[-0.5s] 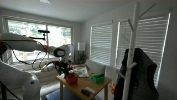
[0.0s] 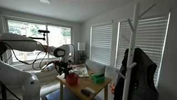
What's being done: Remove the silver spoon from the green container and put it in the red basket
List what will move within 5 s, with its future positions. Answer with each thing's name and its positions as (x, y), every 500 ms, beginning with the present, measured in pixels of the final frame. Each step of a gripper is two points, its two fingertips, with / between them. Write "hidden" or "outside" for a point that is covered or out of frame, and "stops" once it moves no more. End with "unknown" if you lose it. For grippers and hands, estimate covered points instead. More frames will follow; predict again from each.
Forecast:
silver spoon: (93, 77) (93, 77) (93, 77) (93, 77) (93, 77) (93, 77) (93, 77) (93, 77) (94, 77) (94, 76) (94, 73)
gripper: (66, 78)/(61, 75) (74, 75)/(71, 72) (80, 72)/(78, 69) (82, 71)/(81, 68) (88, 72)/(87, 69) (90, 73)/(88, 70) (88, 76)/(88, 73) (88, 77)/(89, 74) (89, 77)/(89, 75) (89, 76)/(89, 76) (90, 74)/(90, 74)

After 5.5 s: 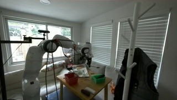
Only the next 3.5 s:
silver spoon: (94, 67) (87, 69) (74, 70) (73, 71) (72, 72) (69, 71) (66, 72) (68, 75)
gripper: (90, 67)/(90, 67) (83, 67)/(83, 66) (71, 67)/(71, 67) (68, 68)/(69, 68) (68, 68)/(68, 67) (66, 68)/(66, 68) (63, 69)/(63, 69) (63, 72)/(64, 72)

